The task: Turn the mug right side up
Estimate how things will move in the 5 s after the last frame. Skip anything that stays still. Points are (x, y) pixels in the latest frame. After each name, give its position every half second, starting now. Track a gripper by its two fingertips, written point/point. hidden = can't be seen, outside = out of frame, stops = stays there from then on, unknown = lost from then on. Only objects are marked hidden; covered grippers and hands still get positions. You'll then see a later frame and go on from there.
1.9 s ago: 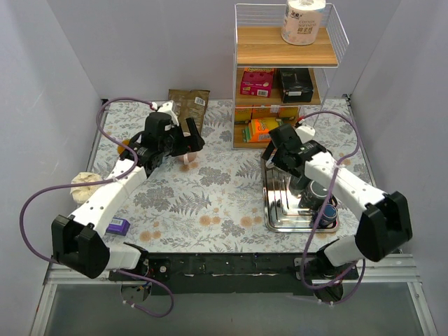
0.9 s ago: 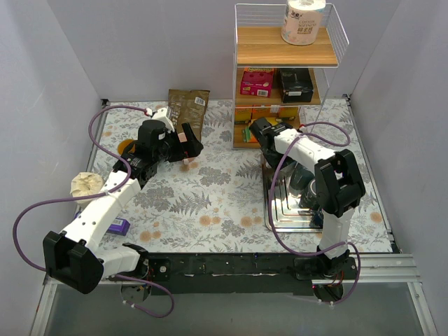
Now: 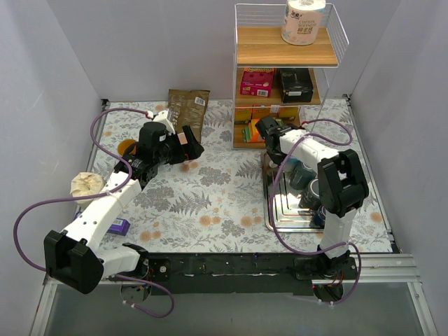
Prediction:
light blue and white mug: (286, 157) (278, 155) (265, 143) (253, 127) (249, 122) (246, 124) (243, 125) (237, 125) hidden hidden hidden
robot's left gripper: (180, 153)/(203, 148) (185, 157)/(207, 152) (201, 161)/(217, 158) (239, 161)/(247, 165) (249, 150)/(250, 152) (251, 149)/(251, 149) (248, 147)/(249, 147) (224, 148)/(227, 148) (216, 162)/(219, 162) (208, 157)/(212, 157) (207, 154)/(212, 153)
robot's right gripper: (279, 159)/(279, 160) (270, 160)/(272, 162) (262, 154)/(263, 155) (251, 142)/(252, 142) (252, 145)/(252, 144) (253, 145)/(253, 144) (252, 149)/(254, 147) (256, 164)/(269, 169) (266, 175)/(283, 180) (272, 176)/(289, 182) (289, 175)/(310, 183)

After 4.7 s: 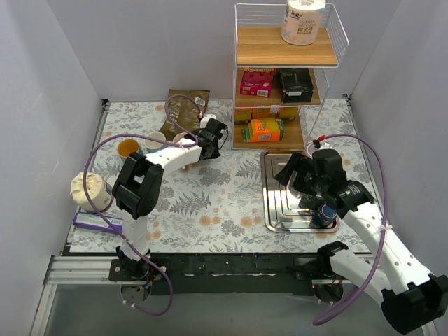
small navy mug: (325, 215) (325, 215) (325, 215) (325, 215) (325, 215) (324, 217) (321, 218) (316, 217) (306, 211) (294, 197) (278, 174)
robot's left gripper: (207, 154)/(211, 154) (206, 151)/(215, 151) (201, 141)/(225, 140) (195, 140)/(220, 138) (194, 149)/(218, 148) (194, 150)/(218, 150) (194, 150)/(218, 150) (194, 150)/(218, 150) (194, 151)/(218, 151) (196, 153)/(220, 153) (213, 152)/(234, 155)
robot's right gripper: (276, 176)/(295, 183) (297, 174)/(319, 182) (313, 171)/(338, 178) (329, 170)/(351, 182) (323, 191)/(340, 207) (318, 205)/(335, 222) (318, 209)/(330, 223) (313, 209)/(325, 222) (303, 207)/(314, 220) (294, 193)/(304, 206) (279, 174)/(286, 180)

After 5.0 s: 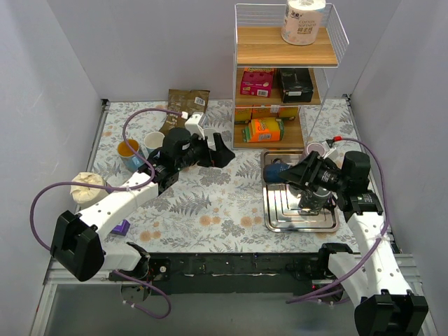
small navy mug: (277, 173) (265, 175) (259, 181) (258, 183) (258, 184) (258, 184) (255, 178) (227, 180) (185, 187) (144, 194) (139, 193)
robot's left gripper: (214, 152)/(235, 155) (240, 151)/(249, 161) (250, 161)/(252, 171) (255, 166)/(255, 171) (255, 167)/(255, 169) (256, 168)/(256, 169) (255, 162)/(257, 162) (218, 174)/(221, 173) (161, 181)/(164, 180) (133, 186)/(136, 184) (127, 190)/(135, 184)
robot's right gripper: (279, 173)/(285, 179) (270, 178)/(272, 176) (265, 185)/(265, 181) (264, 187)/(263, 182) (264, 188)/(262, 183) (265, 189)/(262, 183) (262, 185)/(262, 182) (261, 188)/(271, 192) (264, 192)/(276, 195) (265, 195)/(276, 198) (265, 196)/(276, 199)

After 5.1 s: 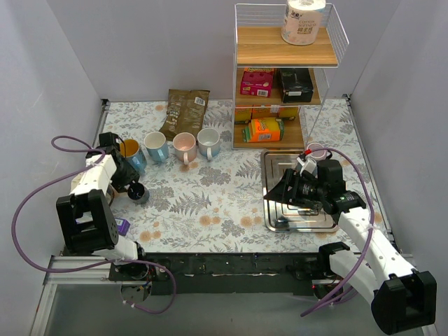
mauve mug: (314, 157) (314, 157) (314, 157) (314, 157) (314, 157) (314, 157) (313, 157) (311, 157) (310, 154) (317, 143) (309, 143)
robot's left gripper: (127, 191)/(135, 184) (121, 183)/(133, 173) (114, 161)/(135, 144) (138, 150)/(155, 138) (142, 148)/(159, 138) stops
robot's right gripper: (265, 196)/(276, 199) (267, 192)/(281, 196) (295, 163)/(315, 170) (330, 154)/(343, 172) (332, 137)/(337, 155) (326, 141)/(330, 157) (325, 147)/(328, 159) (325, 152)/(325, 153) (324, 147)/(325, 148) (331, 130)/(331, 131) (320, 124)/(320, 125)

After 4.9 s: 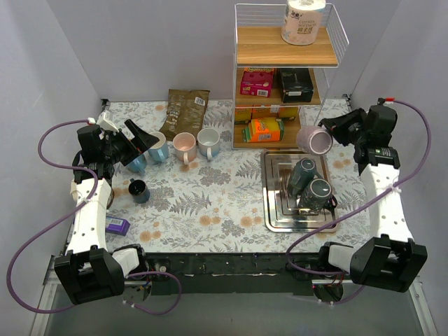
mauve mug: (314, 141) (291, 151) (264, 181) (248, 194) (248, 196) (246, 195) (237, 189) (210, 191) (186, 193) (179, 193) (169, 191)
robot's left gripper: (142, 150)/(158, 138) (158, 151)/(174, 142) (186, 149)/(200, 145) (227, 162)/(232, 173) (239, 174)/(240, 184) (245, 179)/(245, 182) (234, 169)/(237, 170) (205, 181)/(208, 181) (182, 179)/(186, 178) (168, 181)/(171, 179) (159, 179)/(163, 178)
robot's right gripper: (325, 122)/(326, 123) (292, 129)/(293, 129) (257, 163)/(258, 163) (242, 178)/(242, 177) (243, 181)/(243, 180) (243, 180)/(243, 178) (234, 175)/(243, 163) (242, 176)/(257, 167) (244, 177)/(258, 166) (244, 180)/(258, 169) (245, 180)/(258, 169)

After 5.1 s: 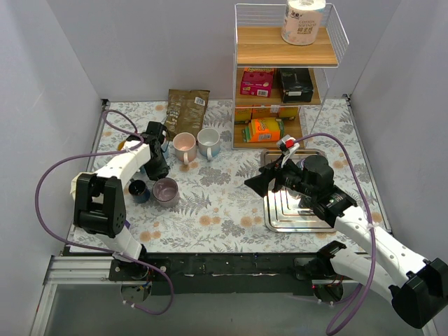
dark grey mug: (316, 195) (316, 195) (316, 195) (316, 195) (316, 195) (316, 195) (316, 195) (315, 194) (315, 193) (316, 188) (317, 182)
robot's left gripper: (157, 180)/(161, 179) (151, 177)/(163, 173) (149, 153)/(166, 145) (158, 150)/(181, 141) (160, 157)/(183, 150) (156, 156)/(180, 150) (154, 159)/(178, 153) stops
robot's right gripper: (245, 180)/(258, 169) (247, 180)/(262, 171) (277, 158)/(300, 159) (341, 165)/(356, 184) (340, 174)/(340, 197) (343, 176)/(337, 198) (340, 181)/(335, 202) (335, 187)/(332, 203) (333, 191)/(331, 200) (331, 193)/(330, 194) (330, 182)/(330, 183)

